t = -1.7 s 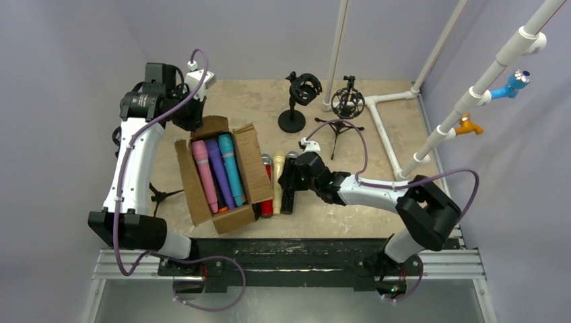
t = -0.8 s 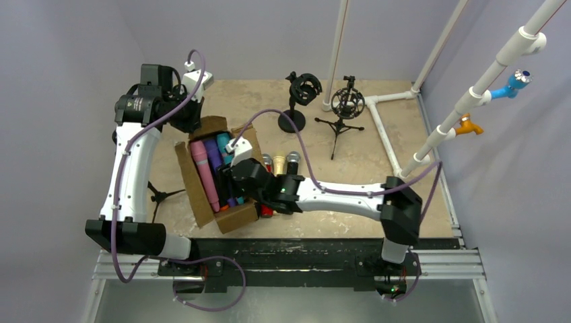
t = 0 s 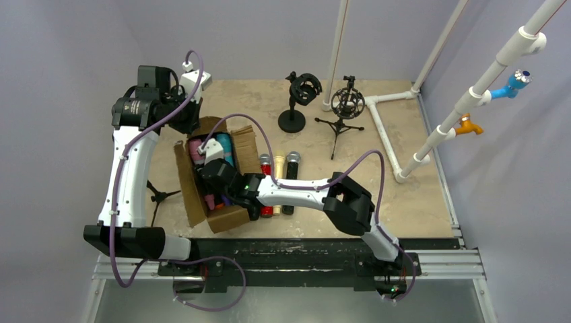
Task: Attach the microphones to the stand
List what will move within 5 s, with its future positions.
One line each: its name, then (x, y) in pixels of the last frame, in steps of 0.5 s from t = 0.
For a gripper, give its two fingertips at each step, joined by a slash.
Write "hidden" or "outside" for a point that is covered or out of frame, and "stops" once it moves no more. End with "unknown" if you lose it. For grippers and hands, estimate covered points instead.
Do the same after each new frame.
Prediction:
pink microphone: (202, 174) (204, 170) (227, 169) (281, 172) (311, 181) (306, 183) stops
robot's right gripper: (200, 180)/(213, 174) (200, 175)/(208, 171) (212, 168)/(221, 164) (285, 162)/(293, 162) (307, 183)/(315, 183) (297, 183)/(308, 183) (274, 159)/(285, 157) (225, 172)/(236, 167) (219, 171)/(232, 165) (224, 175)/(237, 170) (217, 176)/(225, 172)

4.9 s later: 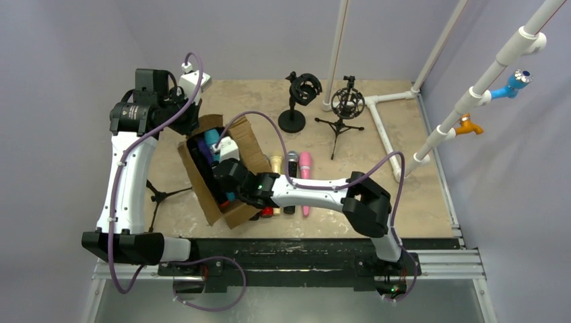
blue microphone: (220, 164) (233, 162) (268, 168) (318, 180) (313, 185) stops
robot's right gripper: (219, 176)/(227, 172) (221, 175)/(230, 171) (278, 169)/(286, 166) (315, 187)/(323, 187) (305, 192)/(314, 192) (303, 185)/(315, 185) (254, 169)/(268, 164) (208, 178)/(221, 170) (210, 173)/(221, 167) (209, 161)/(216, 158) (203, 164)/(213, 159)

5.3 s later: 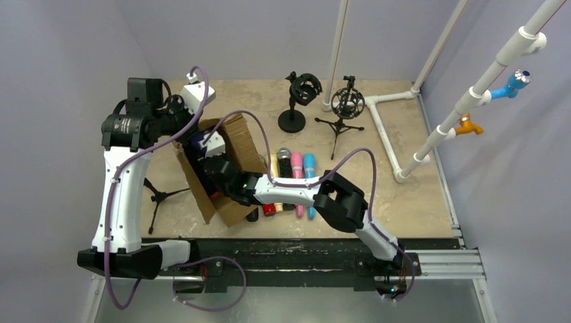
purple microphone: (211, 161) (215, 162) (229, 159) (289, 168) (325, 181) (324, 184) stops
robot's right gripper: (203, 162)/(210, 159) (208, 162)/(214, 159) (226, 161)/(233, 158) (291, 156)/(298, 156) (327, 179)/(333, 180) (322, 179)/(328, 179) (314, 176)/(329, 177) (266, 170)/(282, 166) (210, 177)/(227, 168) (198, 172)/(211, 165) (204, 172)/(213, 168)

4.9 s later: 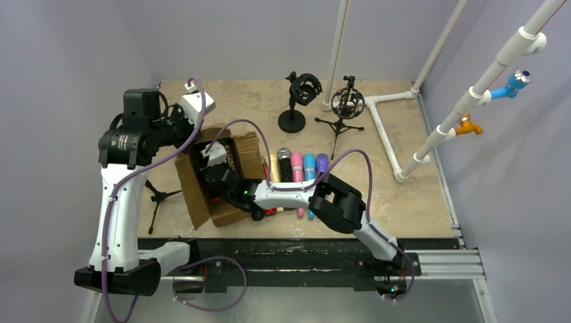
black microphone with orange end: (206, 169) (223, 172) (240, 175) (278, 182) (328, 190) (336, 188) stops
silver glitter microphone: (229, 166) (225, 163) (221, 160) (219, 158) (219, 158) (219, 158) (219, 159) (219, 160) (217, 161) (214, 162) (212, 163)
robot's left gripper: (203, 134)/(203, 135) (200, 131)/(201, 132) (194, 126)/(195, 127) (195, 125)/(195, 126) (196, 125)/(197, 126) (196, 126)/(197, 127) (197, 126)/(198, 127) (198, 128)/(199, 129) (194, 132)/(195, 133) stops
robot's right gripper: (203, 173)/(215, 167) (205, 174)/(213, 170) (218, 178)/(226, 174) (284, 180)/(293, 177) (330, 196)/(338, 197) (331, 191)/(340, 192) (321, 171)/(336, 174) (255, 167)/(269, 163) (210, 183)/(226, 174) (209, 175)/(225, 165) (208, 172)/(224, 163)

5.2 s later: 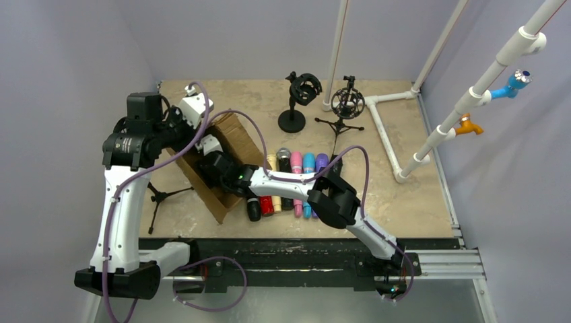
cardboard box: (219, 167) (219, 163) (208, 155) (215, 139) (222, 122) (231, 115) (228, 111) (224, 108) (219, 103) stops
silver glitter microphone: (211, 163) (207, 168) (229, 164) (281, 176) (333, 187) (354, 184) (359, 181) (355, 184) stops
robot's left gripper: (195, 135)/(195, 135) (193, 131)/(194, 132) (190, 121)/(191, 122) (202, 94)/(203, 95) (198, 65)/(217, 87) (208, 109)/(223, 137) (223, 110)/(236, 134) (214, 99)/(225, 122) (182, 91)/(196, 114) (169, 88)/(202, 112) (115, 170)/(155, 178)
robot's right gripper: (208, 175)/(221, 167) (202, 174)/(211, 168) (228, 174)/(237, 168) (300, 170)/(311, 169) (335, 194)/(345, 197) (354, 181)/(364, 186) (353, 186)/(362, 191) (348, 188)/(358, 192) (345, 188)/(360, 193) (341, 167)/(358, 173) (319, 169)/(338, 170)

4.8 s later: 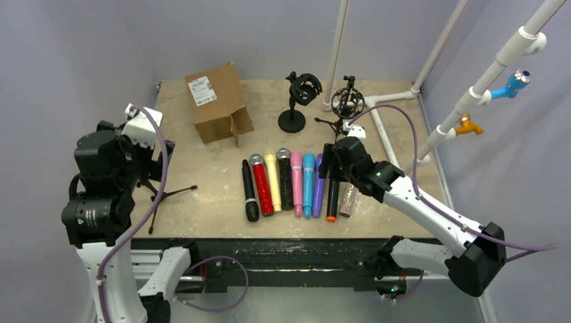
black tripod microphone stand: (150, 175) (150, 175) (154, 169) (163, 163) (181, 159) (198, 158) (199, 158) stops
robot's left gripper: (118, 144)/(159, 156) (110, 176)/(147, 177) (126, 161)/(148, 161) (138, 154)/(141, 154) (164, 150)/(166, 150) (184, 150)/(185, 151) (181, 151)/(194, 162) (159, 131)/(187, 144) (164, 133)/(191, 139) (172, 130)/(191, 135) (185, 134)/(196, 139)
robot's right gripper: (321, 168)/(340, 170) (315, 167)/(332, 167) (313, 166)/(324, 165) (314, 168)/(319, 167) (314, 168)/(318, 167) (313, 170)/(316, 169) stops

